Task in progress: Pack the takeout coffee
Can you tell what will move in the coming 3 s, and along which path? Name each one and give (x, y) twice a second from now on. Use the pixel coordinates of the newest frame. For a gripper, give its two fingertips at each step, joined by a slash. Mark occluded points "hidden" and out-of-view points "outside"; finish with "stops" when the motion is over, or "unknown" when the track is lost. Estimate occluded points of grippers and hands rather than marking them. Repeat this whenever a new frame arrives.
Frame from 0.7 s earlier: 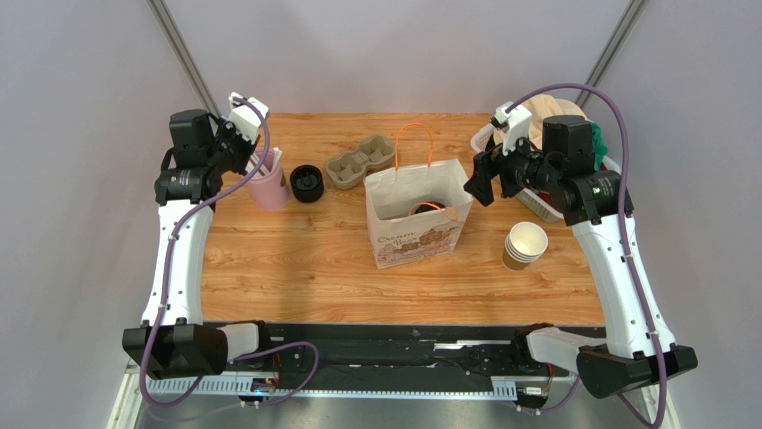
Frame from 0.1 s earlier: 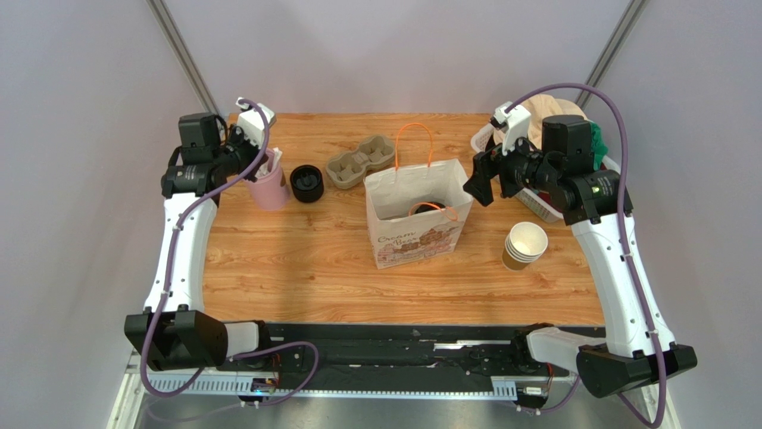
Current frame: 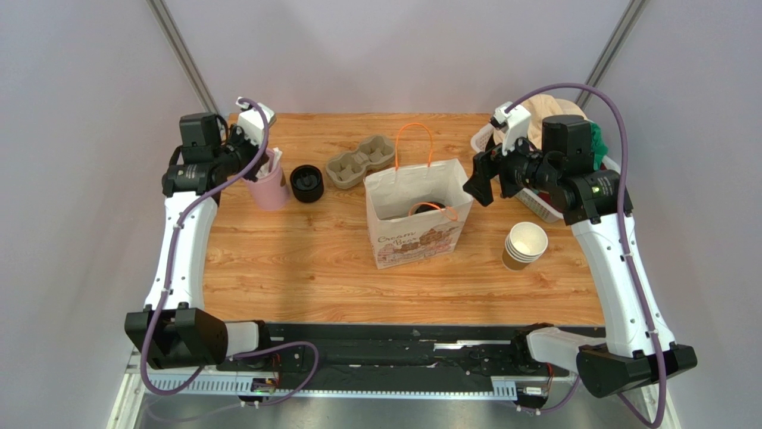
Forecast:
white wrapped straw: (263, 170) (255, 162) (318, 129) (348, 160) (374, 188) (398, 203) (420, 203)
robot's left gripper: (268, 157)/(268, 157) (253, 135)/(253, 135) (292, 127)/(292, 127) (331, 154)/(331, 154) (354, 172)/(354, 172) (353, 162)/(364, 182) (269, 121)/(301, 147)
robot's right gripper: (465, 187)/(493, 168) (463, 187)/(493, 167) (468, 185)/(499, 169) (476, 185)/(506, 172) (476, 191)/(506, 179) (477, 192)/(507, 179) (492, 174)/(528, 155)

